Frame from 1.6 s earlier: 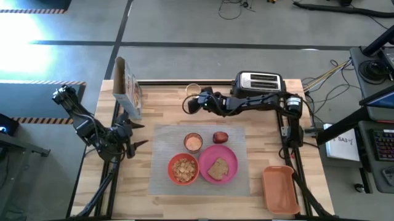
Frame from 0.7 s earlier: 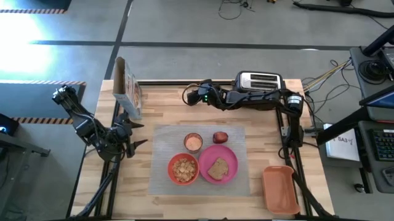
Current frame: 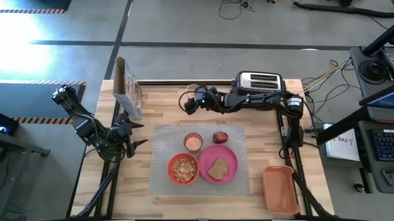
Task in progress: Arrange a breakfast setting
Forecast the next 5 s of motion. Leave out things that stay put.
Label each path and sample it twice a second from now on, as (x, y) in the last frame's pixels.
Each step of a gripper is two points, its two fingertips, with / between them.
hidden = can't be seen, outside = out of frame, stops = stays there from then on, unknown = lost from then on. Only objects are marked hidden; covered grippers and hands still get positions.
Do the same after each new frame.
gold spoon: hidden hidden hidden hidden hidden hidden hidden hidden (190, 98) (178, 119) (177, 129)
robot's left gripper: (144, 126)/(148, 139) (144, 126)/(148, 139) (145, 127)/(148, 139) (144, 126)/(148, 138) (144, 126)/(148, 138) (144, 126)/(148, 138) (144, 126)/(148, 138) (146, 125)/(149, 138) (148, 123)/(152, 136) (153, 124)/(158, 137) (163, 131)/(168, 145)
robot's right gripper: (189, 99)/(195, 95) (191, 99)/(198, 96) (191, 101)/(197, 97) (193, 98)/(198, 95) (194, 94)/(197, 93) (194, 91)/(195, 91) (195, 86)/(196, 85) (191, 91)/(192, 90) (190, 96)/(190, 96) (179, 116)/(179, 116) (177, 131)/(178, 130)

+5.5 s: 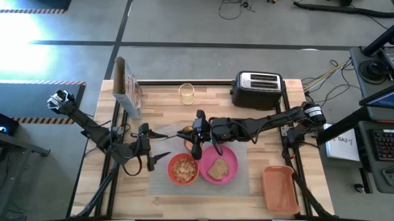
gold spoon: (177, 134) (177, 138) (177, 141) (176, 135) (175, 129) (173, 126) (166, 136) (165, 142) (170, 140) (174, 140) (172, 149)
robot's left gripper: (168, 137)/(171, 151) (171, 136)/(173, 150) (173, 139)/(175, 146) (174, 142)/(174, 143) (174, 141)/(174, 141) (166, 132)/(166, 132) (161, 153)/(161, 153) (158, 151)/(158, 152) (155, 153)/(155, 153) (165, 141)/(166, 142) (159, 132)/(161, 134)
robot's right gripper: (178, 133)/(178, 132) (178, 138)/(178, 137) (179, 140)/(179, 139) (179, 141)/(179, 139) (180, 142)/(181, 135) (198, 127)/(201, 120) (204, 127)/(207, 121) (212, 129)/(214, 123) (212, 130)/(214, 123) (219, 131)/(221, 124) (219, 131)/(221, 124)

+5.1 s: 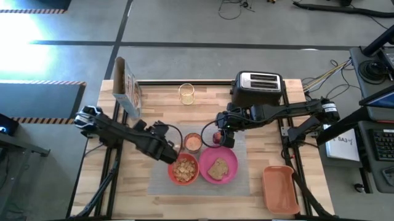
gold spoon: (171, 150) (173, 154) (174, 154) (172, 155) (172, 155) (172, 155) (172, 155) (172, 155) (171, 155) (165, 150) (163, 149)
robot's left gripper: (156, 130)/(158, 132) (153, 139)/(155, 140) (156, 153)/(158, 156) (158, 160)/(159, 164) (160, 158)/(161, 161) (161, 159)/(163, 163) (162, 156)/(164, 161) (163, 155)/(165, 159) (164, 157)/(164, 158) (161, 155)/(161, 155) (159, 157)/(160, 157)

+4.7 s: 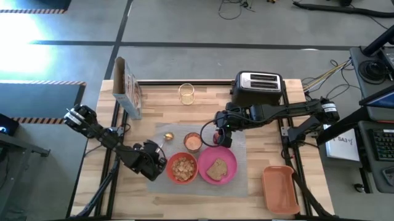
gold spoon: (161, 148) (164, 149) (166, 150) (170, 153) (174, 155) (174, 155) (175, 155) (176, 155) (173, 155) (164, 155) (160, 156)
gray placemat: (199, 160) (199, 160) (199, 160) (199, 160) (199, 160) (199, 160) (199, 160) (199, 160) (198, 160) (193, 160) (191, 160)
orange bowl of cereal: (182, 168) (182, 168) (182, 168) (183, 168) (183, 168) (183, 168) (184, 168) (185, 168) (182, 168) (177, 166) (174, 165)
pink plate: (217, 165) (217, 165) (217, 165) (217, 165) (217, 165) (217, 165) (218, 165) (218, 165) (216, 165) (210, 165) (208, 166)
slice of toast: (217, 169) (217, 169) (217, 169) (217, 169) (217, 169) (217, 169) (218, 169) (218, 169) (216, 170) (210, 170) (207, 171)
cup with orange contents: (193, 142) (193, 142) (193, 142) (193, 142) (193, 142) (193, 142) (194, 142) (194, 142) (192, 142) (187, 142) (185, 142)
robot's left gripper: (158, 154)/(159, 154) (162, 155)/(162, 156) (166, 157)/(167, 156) (165, 158)/(166, 158) (167, 167)/(170, 169) (168, 166)/(171, 169) (169, 166)/(171, 168) (169, 166)/(169, 167) (164, 164)/(164, 164) (156, 163)/(156, 163) (158, 172)/(158, 172)

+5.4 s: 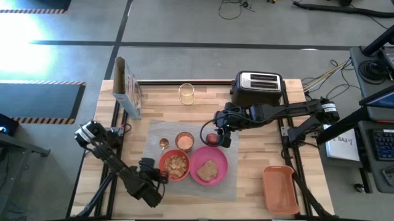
orange bowl of cereal: (175, 165) (175, 165) (177, 165) (180, 166) (182, 165) stops
pink plate: (208, 166) (208, 166) (211, 164) (213, 162) (215, 160) stops
slice of toast: (207, 171) (208, 171) (210, 169) (213, 167) (215, 165) stops
robot's left gripper: (154, 170)/(158, 170) (149, 167)/(152, 167) (149, 170)/(150, 170) (157, 176)/(157, 176) (160, 175)/(160, 175) (161, 171)/(161, 171) (151, 157)/(151, 157) (160, 170)/(160, 170) (157, 162)/(157, 162) stops
robot's right gripper: (215, 130)/(217, 124) (215, 130)/(217, 124) (215, 130)/(217, 124) (215, 130)/(217, 124) (215, 130)/(217, 124) (215, 130)/(217, 124) (215, 130)/(217, 124) (215, 125)/(217, 119) (226, 102)/(230, 97) (246, 106)/(249, 102) (251, 114)/(254, 110)

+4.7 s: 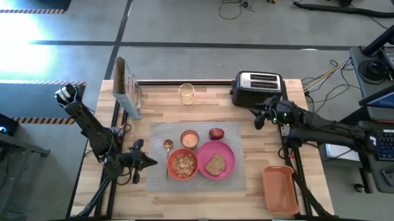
robot's left gripper: (158, 163)/(158, 163) (158, 163)/(158, 163) (158, 163)/(158, 163) (158, 163)/(158, 163) (153, 159)/(153, 159) (150, 159)/(150, 159) (152, 150)/(152, 150) (156, 133)/(156, 133) stops

